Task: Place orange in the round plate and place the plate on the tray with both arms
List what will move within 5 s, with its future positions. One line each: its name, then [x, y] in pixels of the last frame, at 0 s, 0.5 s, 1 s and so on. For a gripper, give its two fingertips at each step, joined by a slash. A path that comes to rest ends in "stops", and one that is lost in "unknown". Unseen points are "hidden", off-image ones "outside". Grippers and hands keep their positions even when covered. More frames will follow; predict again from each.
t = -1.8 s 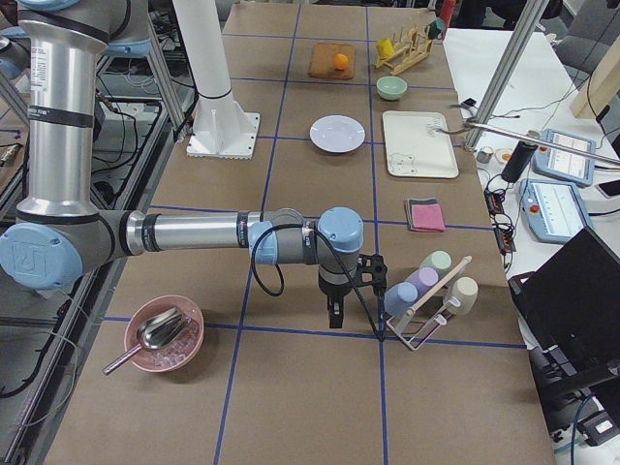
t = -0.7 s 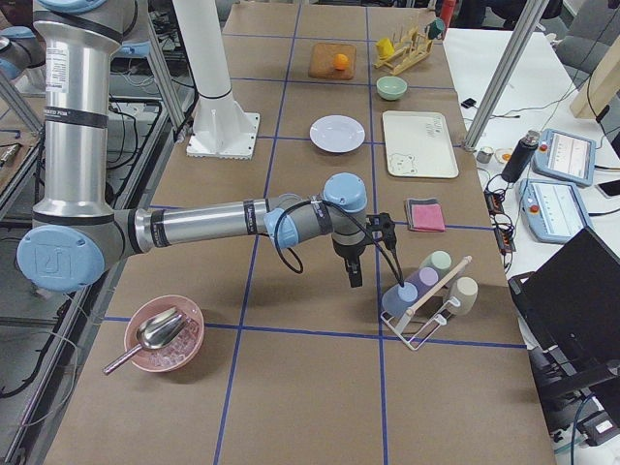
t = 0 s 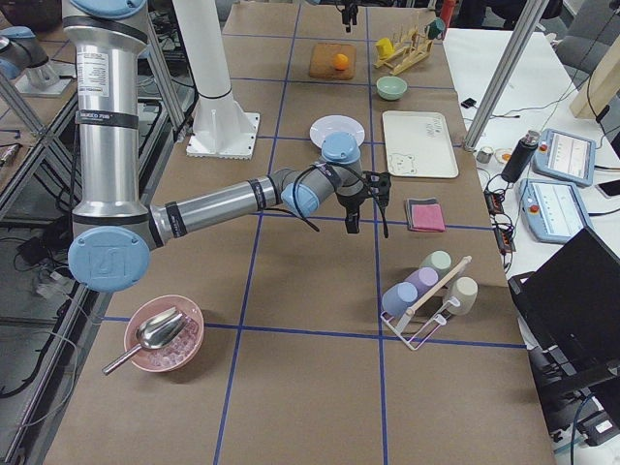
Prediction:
orange: [340, 62] [340, 62] [340, 62] [340, 62] hidden hidden hidden hidden [336, 132] stops
robot's left gripper: [354, 25]/[348, 32] [349, 52]/[344, 60] [345, 59]/[339, 69] [344, 63]/[339, 70] [347, 79]/[345, 88] [341, 115]/[341, 125] [341, 122]/[341, 135] [356, 68]/[352, 79] [370, 7]/[362, 17] outside outside
robot's right gripper: [358, 205]/[356, 232] [358, 202]/[355, 228] [358, 203]/[355, 229] [358, 201]/[356, 227] [364, 183]/[359, 209] [364, 159]/[357, 183] [355, 144]/[346, 167] [337, 129]/[326, 151] [324, 126]/[312, 146] [323, 130]/[311, 146] [325, 135]/[314, 150]

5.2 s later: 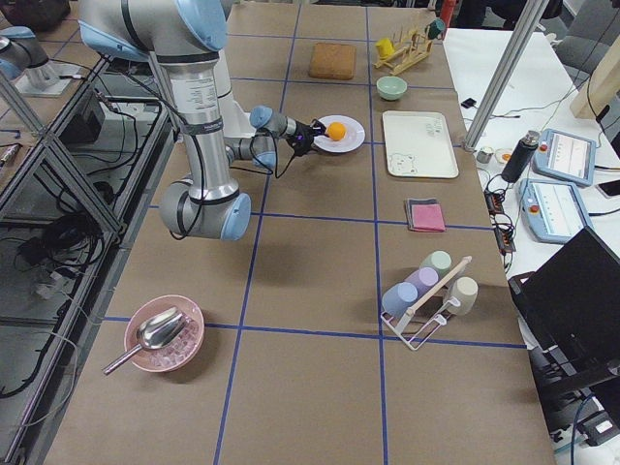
orange: [335, 131] [338, 128] [366, 129] [398, 130] [427, 131] [424, 132] hidden hidden hidden [416, 131] [416, 131]
white round plate: [337, 134] [341, 131] [365, 129] [390, 127] [414, 126] [420, 136] stops
robot's right gripper: [328, 137]/[318, 150] [337, 140]/[328, 150] [341, 138]/[339, 139] [366, 133]/[365, 134] [406, 134]/[405, 135] [411, 132]/[405, 140] [402, 138]/[391, 158] [414, 185]/[411, 208] [400, 265]/[406, 295] [365, 298]/[371, 334] [341, 302]/[347, 338]

